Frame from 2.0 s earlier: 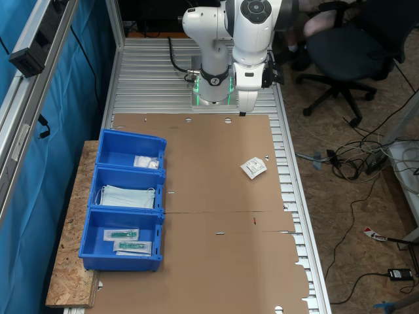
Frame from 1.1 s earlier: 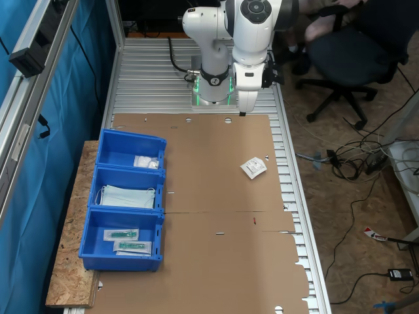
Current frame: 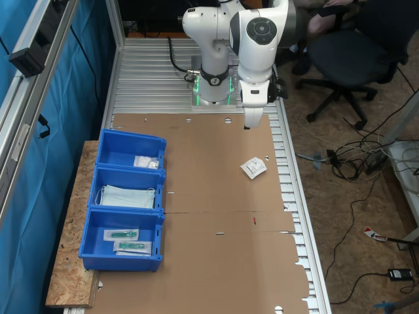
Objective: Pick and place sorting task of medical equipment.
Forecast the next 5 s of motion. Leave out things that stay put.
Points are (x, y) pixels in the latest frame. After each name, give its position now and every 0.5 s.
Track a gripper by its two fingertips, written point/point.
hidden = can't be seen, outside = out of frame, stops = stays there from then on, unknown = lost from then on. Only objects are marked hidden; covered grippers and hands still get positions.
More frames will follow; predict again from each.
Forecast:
white robot gripper with black fingers: (247, 129)/(245, 112) (248, 140)/(246, 123) (249, 150)/(246, 133) (250, 162)/(247, 145) (253, 168)/(247, 151) (255, 171)/(247, 154) (259, 174)/(247, 158) (261, 172)/(246, 157) (259, 172)/(244, 158) (259, 174)/(244, 159) (263, 174)/(246, 161)

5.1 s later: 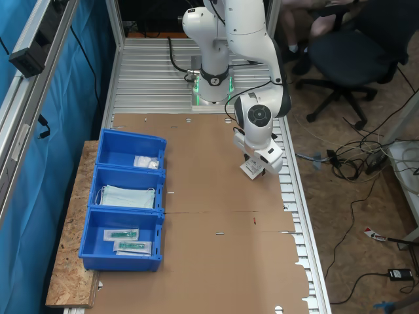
white printed gauze packet: (253, 168) (253, 168) (253, 168) (253, 168) (253, 168) (253, 169) (246, 168) (215, 155) (179, 141) (162, 134) (150, 131)
white robot gripper with black fingers: (263, 175)/(247, 161) (264, 176)/(247, 162) (264, 177)/(247, 162) (263, 176)/(248, 163) (260, 173)/(251, 166) (257, 171)/(254, 168) (251, 170)/(249, 167) (222, 161)/(221, 158) (185, 148)/(184, 144) (159, 138)/(159, 135) (147, 137)/(148, 135)

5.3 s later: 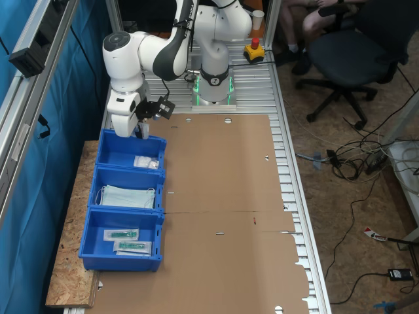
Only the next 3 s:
white printed gauze packet: (143, 130) (141, 130) (140, 130) (139, 132) (120, 159) stops
white robot gripper with black fingers: (139, 137)/(141, 134) (137, 137)/(139, 134) (136, 137)/(137, 134) (135, 138)/(138, 133) (132, 143)/(142, 128) (154, 144)/(160, 126) (210, 132)/(206, 114)

